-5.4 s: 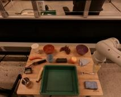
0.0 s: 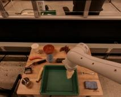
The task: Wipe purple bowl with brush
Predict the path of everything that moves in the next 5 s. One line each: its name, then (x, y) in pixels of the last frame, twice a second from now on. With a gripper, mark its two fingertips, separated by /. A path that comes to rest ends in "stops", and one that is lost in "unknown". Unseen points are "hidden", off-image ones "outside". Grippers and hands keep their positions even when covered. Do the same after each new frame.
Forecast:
robot's right gripper: (68, 77)/(62, 62) (54, 75)/(47, 60) (43, 75)/(37, 61) (40, 76)/(34, 62) (37, 76)/(32, 63) (36, 73)/(31, 61) (36, 70)/(31, 59) (33, 68)/(28, 56) (34, 68)/(29, 57) (35, 67)/(31, 56) (38, 68)/(33, 58)

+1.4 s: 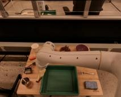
robot's right gripper: (41, 76)/(35, 62) (37, 76)/(32, 63) (37, 74)/(31, 61) (37, 71)/(31, 59) (33, 68)/(28, 57) (33, 68)/(29, 57) (35, 67)/(31, 56) (37, 68)/(33, 58) (39, 68)/(36, 58) (38, 66)/(36, 60) (35, 63)/(35, 62)

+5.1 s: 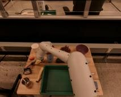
black-handled brush: (33, 66) (37, 64) (41, 62) (45, 60) (50, 59) (54, 57) (58, 55) (62, 53) (63, 53) (65, 52) (66, 51)
robot's right gripper: (35, 63)/(34, 62) (35, 62)/(35, 61) (35, 57)/(34, 56) (36, 53)/(36, 51) (48, 52)/(48, 51) (61, 52)/(61, 50) (62, 51)/(62, 50) (66, 50)/(66, 49) (66, 49)/(66, 48) (71, 48)/(71, 47) (72, 47)/(72, 46)

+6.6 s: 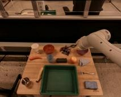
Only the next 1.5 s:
black-handled brush: (71, 49) (74, 47) (80, 45) (82, 44)
robot's right gripper: (75, 46)/(75, 45) (79, 43)/(80, 42) (84, 42)/(84, 41) (87, 41)/(88, 40)

